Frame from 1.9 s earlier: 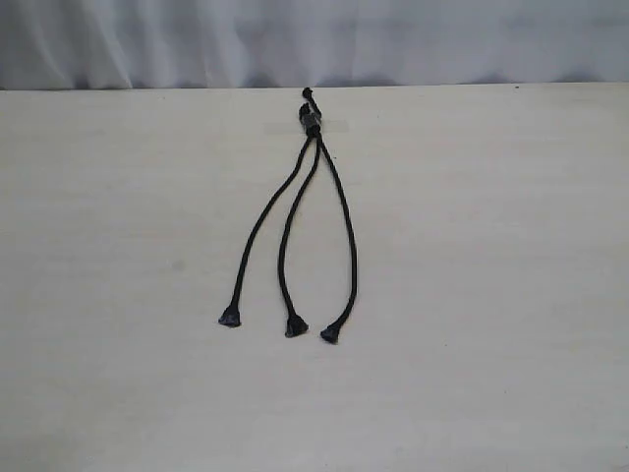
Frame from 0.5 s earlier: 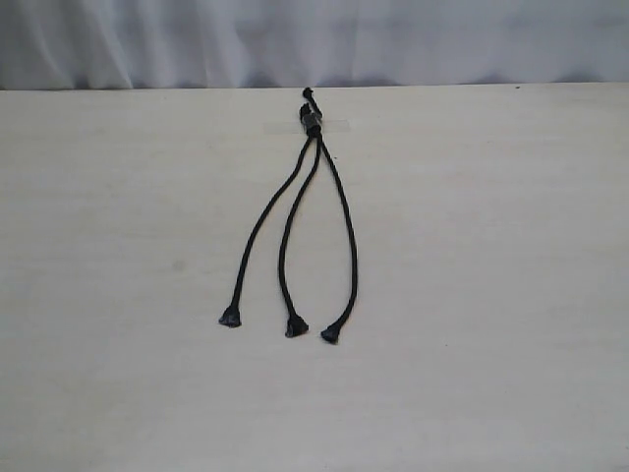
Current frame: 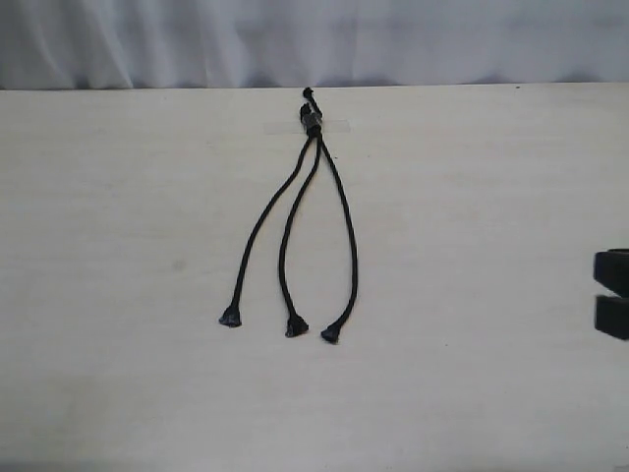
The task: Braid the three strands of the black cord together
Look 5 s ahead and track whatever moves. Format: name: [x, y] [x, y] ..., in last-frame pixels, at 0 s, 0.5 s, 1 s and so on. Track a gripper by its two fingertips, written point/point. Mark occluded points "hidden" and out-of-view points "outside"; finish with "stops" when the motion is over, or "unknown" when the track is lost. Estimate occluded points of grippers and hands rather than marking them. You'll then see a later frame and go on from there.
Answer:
black three-strand cord: [300, 222] [300, 222] [300, 222] [298, 221] [289, 220] [287, 220] [289, 219] [293, 219] stops
robot's left gripper: outside outside [23, 252]/[23, 252] [40, 253]/[40, 253] [45, 239]/[45, 239] [54, 224]/[54, 224] [54, 223]/[54, 223] [54, 224]/[54, 224] [51, 232]/[52, 232] stops
robot's right gripper: [596, 269]/[601, 268] [451, 255]/[455, 255] [293, 283]/[311, 274] [291, 306]/[296, 304] [188, 282]/[203, 279] [235, 279]/[267, 267] [265, 284]/[272, 280] [275, 283]/[305, 265] [293, 282]/[296, 280] [276, 271]/[296, 264] [294, 284]/[299, 282]

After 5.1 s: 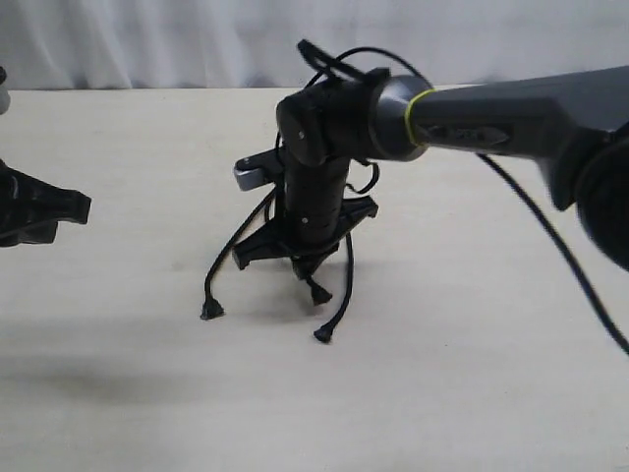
black three-strand cord: [296, 217] [327, 218] [333, 219] [338, 220] [336, 216] [334, 203] [325, 212] stops
robot's left gripper: [53, 233]/[53, 233] [125, 265]/[126, 265] [219, 264]/[232, 270] [323, 280]/[356, 302] [346, 302]/[348, 304] [325, 223]/[327, 224] [266, 246]/[268, 247] [251, 239]/[280, 254] [159, 129]/[194, 130] [118, 150]/[156, 150] [117, 177]/[154, 178]
robot's right gripper: [303, 272]/[307, 270] [412, 267]/[416, 266] [403, 258]/[438, 257] [535, 195]/[574, 205] [538, 211]/[579, 222] [509, 193]/[545, 208] [491, 202]/[525, 217] [458, 214]/[492, 227] [302, 295]/[341, 284] [270, 311]/[305, 296] [311, 305]/[315, 303]

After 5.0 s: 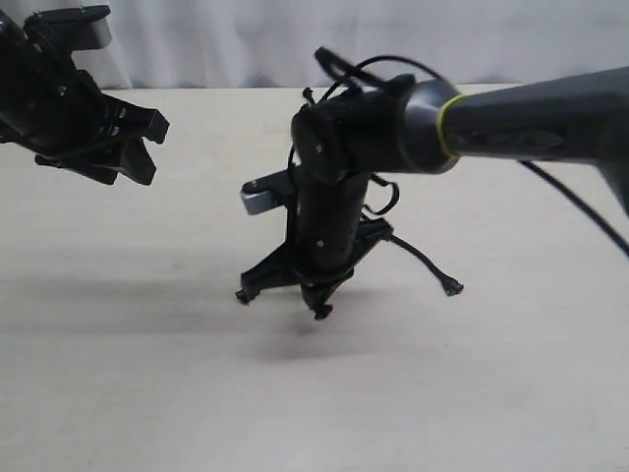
black three-strand cord: [329, 214] [337, 212] [344, 210] [332, 212] [314, 216] [315, 217] [320, 225] stops
robot's left gripper: [117, 177]/[154, 178] [121, 181]/[157, 182] [128, 181]/[164, 181] [129, 175]/[166, 175] [188, 264]/[233, 264] [207, 280]/[245, 283] [283, 328]/[284, 328] [278, 329]/[302, 330] [188, 245]/[216, 246] outside outside
robot's right gripper: [311, 305]/[315, 303] [400, 233]/[403, 232] [430, 252]/[433, 251] [355, 304]/[358, 304] [367, 281]/[383, 279] [359, 281]/[376, 279] [363, 315]/[366, 315] [357, 301]/[369, 301] [427, 261]/[452, 259] [572, 257]/[577, 257] outside

